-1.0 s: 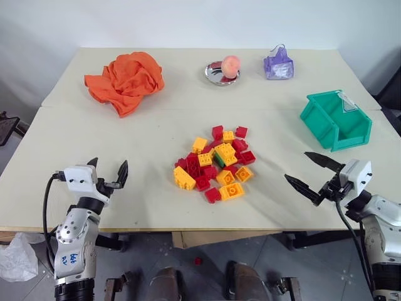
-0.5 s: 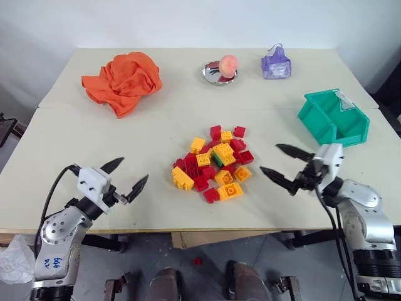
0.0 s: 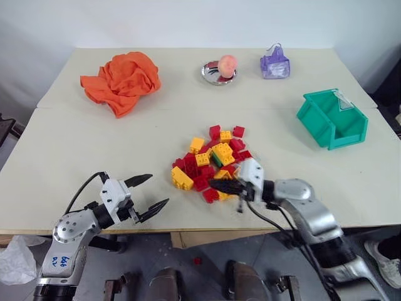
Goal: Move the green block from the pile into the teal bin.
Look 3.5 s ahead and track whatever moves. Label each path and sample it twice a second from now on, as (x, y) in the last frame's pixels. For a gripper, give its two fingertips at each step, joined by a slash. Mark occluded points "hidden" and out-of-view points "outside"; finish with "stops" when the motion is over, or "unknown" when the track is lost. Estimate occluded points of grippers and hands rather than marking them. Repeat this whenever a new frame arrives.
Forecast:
green block: (220, 157) (220, 157) (220, 157) (220, 157) (219, 157) (218, 155) (286, 116) (333, 121)
large yellow block: (224, 154) (241, 134) (240, 135) (239, 135) (239, 135) hidden (239, 135) (239, 135)
small red block: (239, 132) (254, 127) (254, 127) (254, 127) hidden (254, 127) stops
small yellow block: (242, 174) (242, 174) (242, 181) stops
left gripper: (153, 175)/(169, 199) (168, 174)/(183, 199) (181, 161)/(196, 184) (176, 152)/(191, 176) (164, 150)/(179, 176) (167, 151)/(183, 178) (185, 145)/(202, 173) (202, 137)/(219, 165)
right gripper: (208, 181)/(209, 184) (238, 139)/(239, 141) (263, 161)/(264, 163) (259, 156)/(254, 166) (233, 144)/(220, 164) (223, 147)/(215, 161) (290, 112)/(280, 123) (338, 112)/(336, 119)

